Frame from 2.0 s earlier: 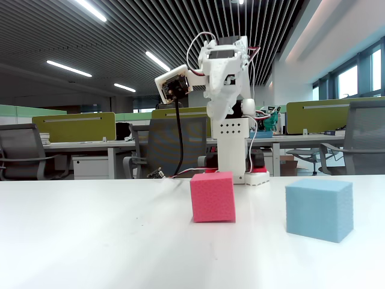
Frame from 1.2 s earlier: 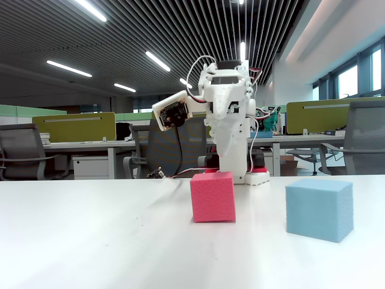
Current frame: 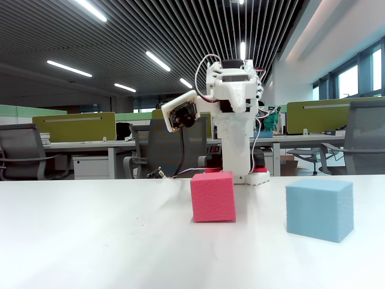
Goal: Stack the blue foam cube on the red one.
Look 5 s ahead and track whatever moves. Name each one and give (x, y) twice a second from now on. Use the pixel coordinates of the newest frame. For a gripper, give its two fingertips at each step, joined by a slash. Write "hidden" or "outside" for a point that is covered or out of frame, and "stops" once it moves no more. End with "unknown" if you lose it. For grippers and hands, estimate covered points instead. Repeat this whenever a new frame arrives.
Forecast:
blue foam cube: (319, 210) (319, 210) (319, 210) (319, 210) (319, 210) (319, 211) (318, 211) (311, 168) (301, 97) (267, 71) (228, 83)
white robot gripper: (239, 111)/(238, 159) (244, 52)/(258, 102) (273, 125)/(301, 147) (290, 172)/(318, 176) (304, 205)/(326, 197) (312, 209)/(330, 201) (314, 208)/(330, 201) (306, 161)/(321, 157) (295, 82)/(307, 85) (264, 52)/(272, 60) (228, 64)/(232, 74)

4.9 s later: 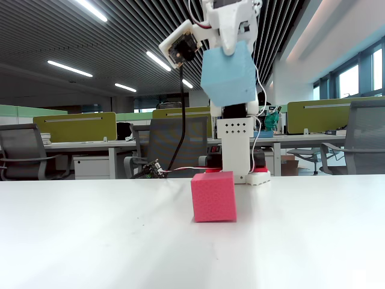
blue foam cube: (229, 75) (225, 117) (221, 145) (217, 154) (216, 157) stops
white robot gripper: (229, 54)/(233, 65) (227, 105)/(231, 109) (224, 139)/(227, 138) (221, 148)/(223, 146) (218, 152)/(222, 150) (221, 136)/(223, 144) (226, 119)/(228, 136) (230, 109)/(231, 130) (233, 100)/(234, 125) (242, 101)/(240, 132) (245, 112)/(242, 140)

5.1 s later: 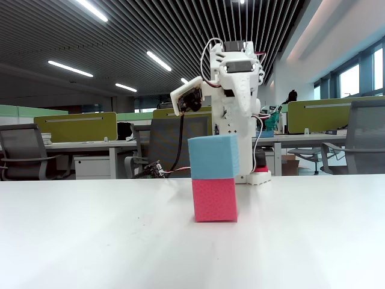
white robot gripper: (245, 114)/(242, 141) (236, 112)/(236, 138) (219, 104)/(223, 135) (208, 113)/(213, 137) (200, 132)/(206, 143) stops

